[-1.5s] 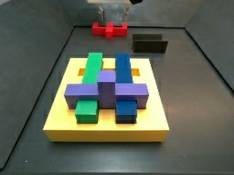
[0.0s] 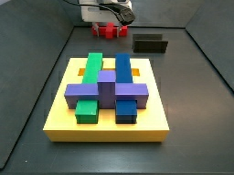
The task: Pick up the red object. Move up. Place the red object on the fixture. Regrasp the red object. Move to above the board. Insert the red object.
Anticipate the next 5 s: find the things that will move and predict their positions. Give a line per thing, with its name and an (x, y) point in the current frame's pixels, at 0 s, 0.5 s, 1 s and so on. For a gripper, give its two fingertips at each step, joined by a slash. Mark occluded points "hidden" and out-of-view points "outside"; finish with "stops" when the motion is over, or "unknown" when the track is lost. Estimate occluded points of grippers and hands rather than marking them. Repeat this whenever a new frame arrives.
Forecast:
red three-pronged block: (110, 30) (110, 30) (108, 30) (108, 30) (109, 29) (110, 25) (114, 16) (127, 12) (139, 8) (148, 6) (155, 5)
robot gripper: (98, 37)/(118, 37) (98, 36)/(118, 36) (102, 35)/(113, 36) (103, 35)/(112, 35) (104, 34)/(113, 34) (105, 30)/(114, 30) (109, 21)/(118, 21) (121, 16)/(132, 16) (133, 11)/(145, 11) (143, 6)/(155, 6) (151, 3)/(164, 2)

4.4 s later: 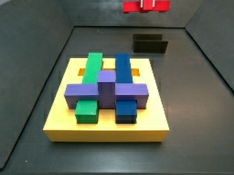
red three-pronged block: (147, 6) (154, 5) (159, 7) (155, 22) (152, 34) (150, 37) stops
robot gripper: (141, 7)/(154, 7) (150, 3)/(162, 2) (155, 3)/(169, 1) (151, 17)/(164, 16) (149, 29)/(160, 29) (145, 27)/(171, 27) (149, 22)/(175, 20) (145, 23)/(171, 21) (143, 23)/(168, 21) (143, 23)/(169, 21) (142, 28)/(167, 25)

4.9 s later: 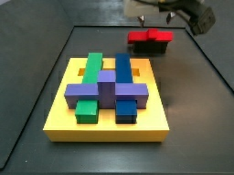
red three-pronged block: (150, 37) (150, 37) (150, 37) (150, 37) (150, 37) (151, 37) (150, 36) (155, 9) hidden hidden hidden
robot gripper: (142, 27)/(168, 24) (140, 31)/(165, 29) (141, 35)/(164, 34) (145, 36)/(161, 35) (147, 36)/(158, 36) (148, 36)/(159, 35) (146, 35)/(158, 35) (152, 7)/(164, 7) outside outside outside

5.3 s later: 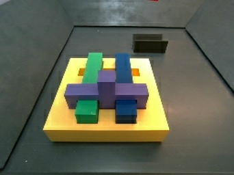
red three-pronged block: hidden hidden hidden (104, 29) (109, 38) (110, 42) (109, 47) (107, 51) (108, 54) (109, 56) (109, 58)
robot gripper: outside outside outside (94, 19)/(114, 19) (99, 29)/(119, 28) (101, 34)/(120, 34) (99, 39)/(118, 39) (98, 44)/(117, 44) (99, 47)/(117, 47) (100, 49)/(118, 49) (101, 51)/(119, 52)

